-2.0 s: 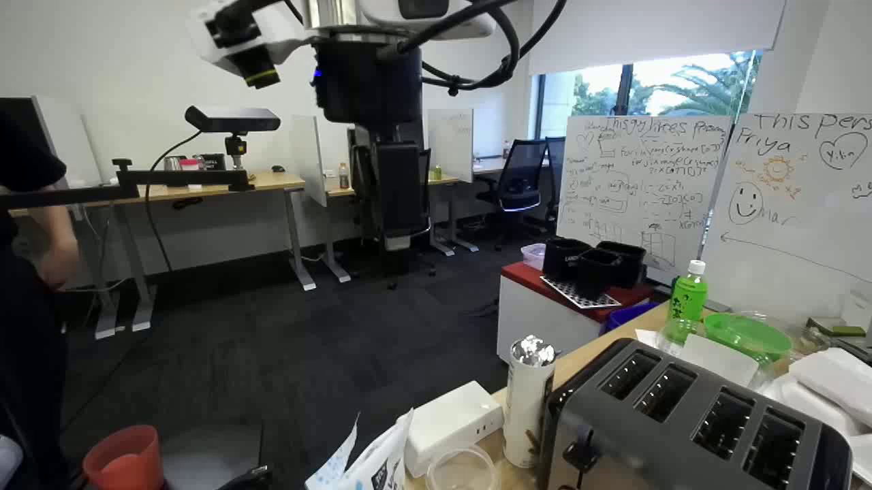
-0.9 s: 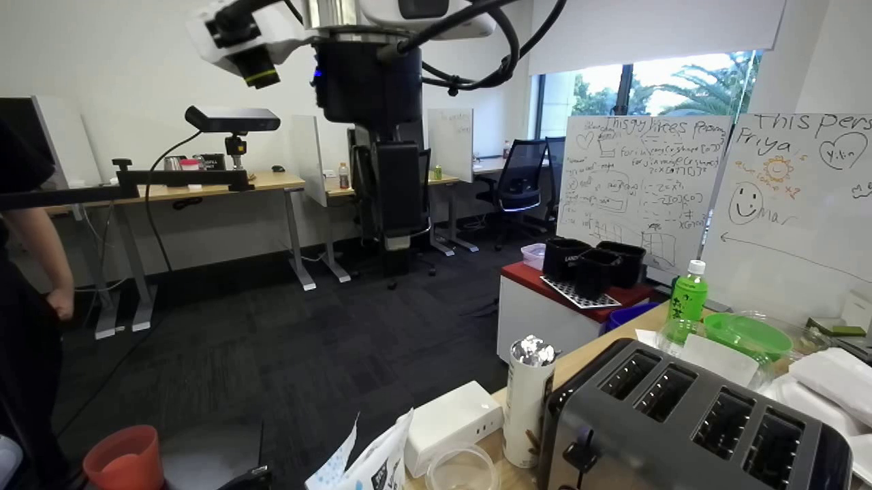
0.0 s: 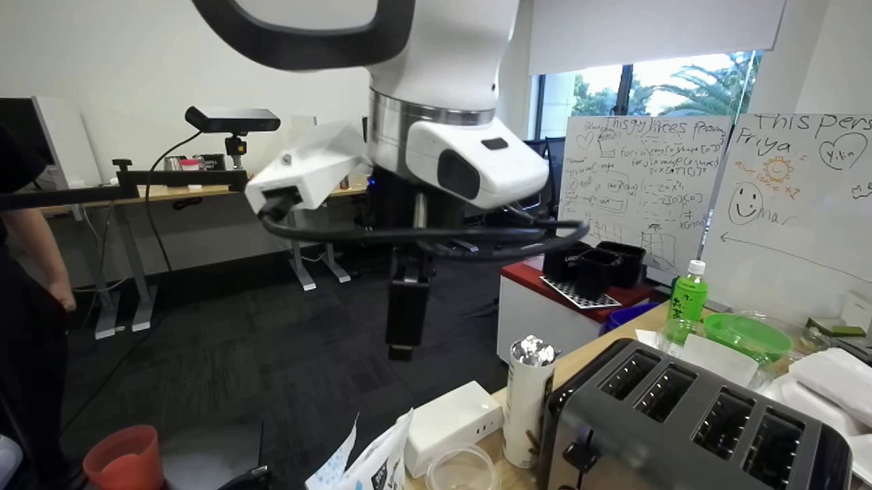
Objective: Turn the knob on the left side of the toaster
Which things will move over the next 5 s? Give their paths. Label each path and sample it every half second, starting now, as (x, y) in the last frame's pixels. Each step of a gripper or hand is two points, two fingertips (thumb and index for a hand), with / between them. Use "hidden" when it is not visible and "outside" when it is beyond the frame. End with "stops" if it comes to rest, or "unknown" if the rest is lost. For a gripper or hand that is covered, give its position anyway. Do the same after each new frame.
black robot gripper: (399, 358)/(411, 318) (401, 363)/(414, 322) (394, 357)/(416, 318) (403, 399)/(433, 350) (421, 407)/(456, 357) (449, 408)/(488, 358) (515, 433)/(563, 383) (523, 479)/(567, 435) (523, 483)/(567, 441) outside outside

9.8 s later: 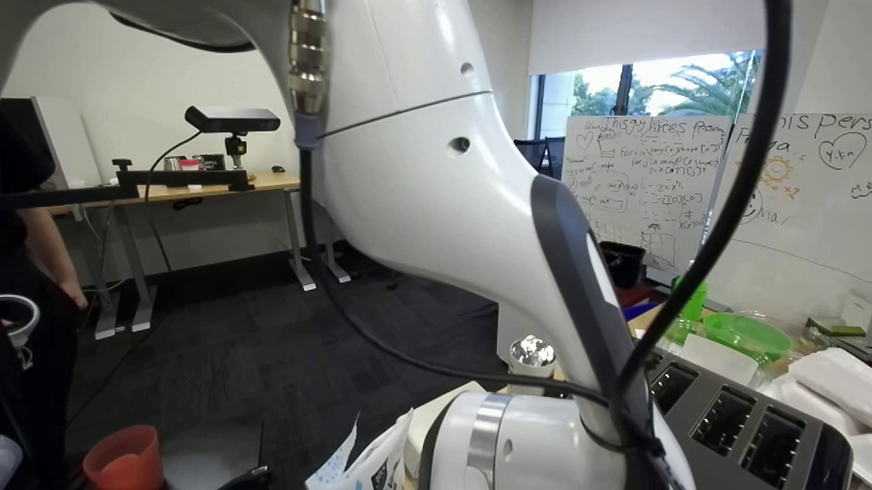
human hand on the left: (3, 318)/(11, 324) (3, 318)/(13, 323) (3, 317)/(14, 323) (4, 317)/(18, 323) (3, 316)/(14, 323) (6, 307)/(23, 321) (8, 297)/(31, 312) (7, 291)/(31, 305) (7, 290)/(29, 304) (5, 292)/(23, 304) (2, 295)/(15, 304)

